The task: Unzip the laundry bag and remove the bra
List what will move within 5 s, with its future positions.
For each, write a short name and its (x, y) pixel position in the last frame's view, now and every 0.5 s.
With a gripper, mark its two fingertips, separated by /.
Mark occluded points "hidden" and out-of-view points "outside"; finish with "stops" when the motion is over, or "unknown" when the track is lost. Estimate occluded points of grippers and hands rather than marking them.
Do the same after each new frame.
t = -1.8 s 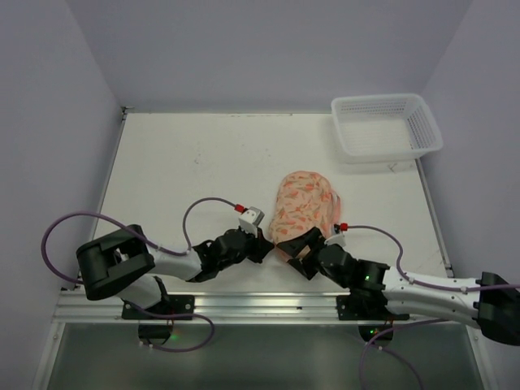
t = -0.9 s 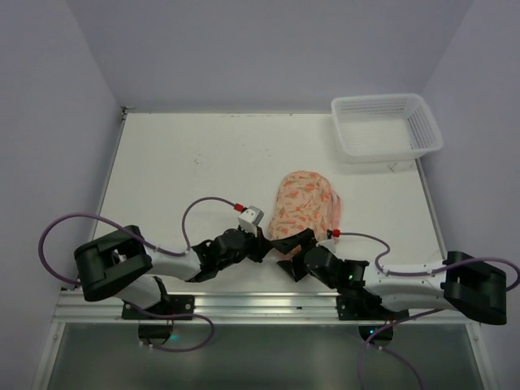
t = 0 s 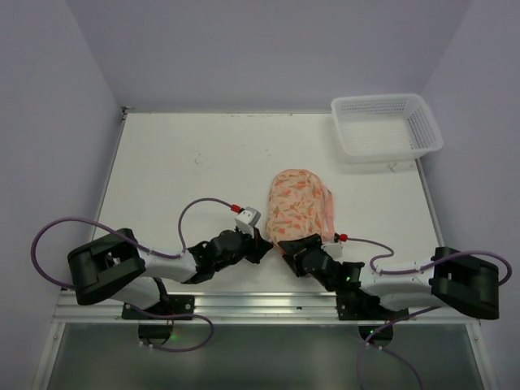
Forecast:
peach patterned laundry bag: (299, 211) (281, 210) (286, 211) (292, 210) stops
robot's left gripper: (272, 245)/(272, 245) (272, 252)/(272, 252) (271, 248)/(271, 248) (271, 244)/(271, 244) (260, 234)/(269, 239) (244, 226)/(264, 235) (238, 222)/(259, 231) (268, 224)/(288, 237) (292, 234)/(310, 250) (296, 237)/(311, 252) (297, 241)/(303, 247)
robot's right gripper: (280, 242)/(284, 254) (284, 246)/(284, 246) (292, 241)/(292, 242) (296, 243)/(296, 243) (299, 243)/(299, 243) (297, 249)/(297, 249) (277, 237)/(285, 243) (312, 237)/(317, 244) (353, 230)/(357, 241) stops

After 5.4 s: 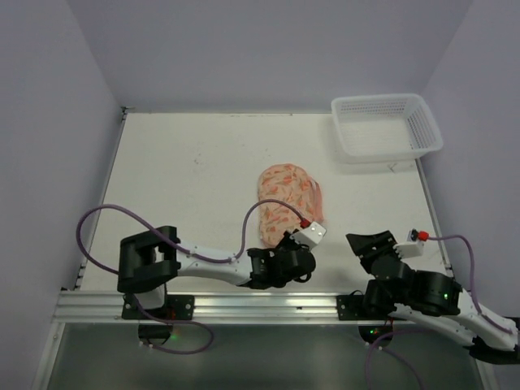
peach patterned laundry bag: (290, 208) (278, 210) (268, 211) (266, 213) (266, 214) (263, 212) (272, 204) (252, 211) (245, 213) stops
robot's left gripper: (295, 239)/(295, 239) (257, 227)/(257, 227) (247, 232)/(247, 232) (248, 235)/(248, 235) (247, 236)/(247, 236) (247, 237)/(250, 238) (232, 230)/(248, 233) (198, 225)/(215, 224) (205, 226)/(224, 227) (221, 238)/(241, 242) (228, 237)/(247, 242)
robot's right gripper: (349, 234)/(356, 244) (336, 230)/(344, 238) (303, 226)/(318, 234) (281, 203)/(294, 212) (272, 204)/(283, 212) (275, 202)/(275, 202) (260, 179)/(260, 179) (216, 194)/(228, 194) (218, 185)/(241, 182) (256, 204)/(282, 203) (260, 211)/(286, 209)

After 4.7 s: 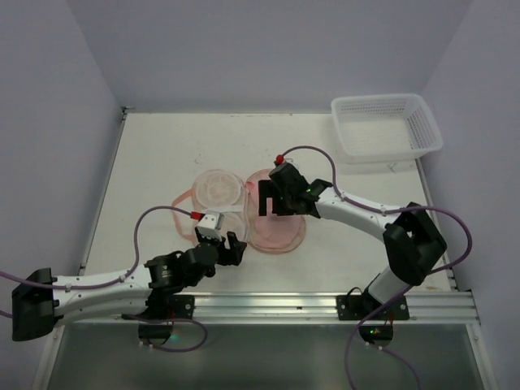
pink bra: (275, 211) (275, 211) (275, 211) (275, 212) (275, 209) (279, 199) (302, 171) (356, 116) (382, 106) (385, 113) (390, 118)
robot's left gripper: (226, 239)/(245, 243) (228, 237)/(247, 241) (227, 235)/(247, 240) (227, 235)/(246, 240) (227, 235)/(246, 239) (226, 235)/(245, 239) (225, 234)/(245, 239) (231, 233)/(251, 239) (235, 232)/(255, 238) stops
robot's right gripper: (261, 211)/(287, 209) (260, 205)/(286, 203) (262, 209)/(288, 207) (271, 208)/(278, 208) (276, 202)/(276, 202) (278, 186)/(278, 186) (302, 153)/(302, 153) (380, 79)/(380, 79) (396, 81)/(396, 81) (401, 83)/(402, 83) (400, 98)/(400, 98)

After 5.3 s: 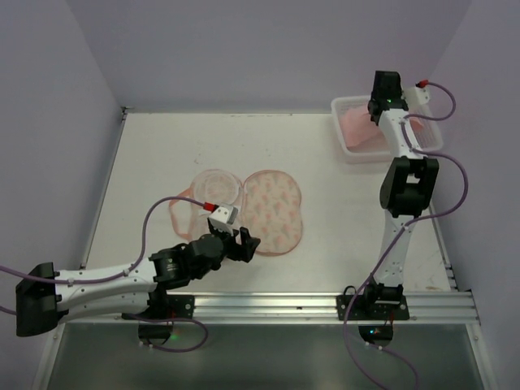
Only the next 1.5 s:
robot's left gripper: (239, 231)/(259, 239) (238, 229)/(257, 237) (235, 219)/(258, 230) (231, 213)/(257, 224)
robot's right gripper: (388, 107)/(389, 107) (383, 106)/(388, 122) (360, 75)/(379, 96) (311, 168)/(336, 175)

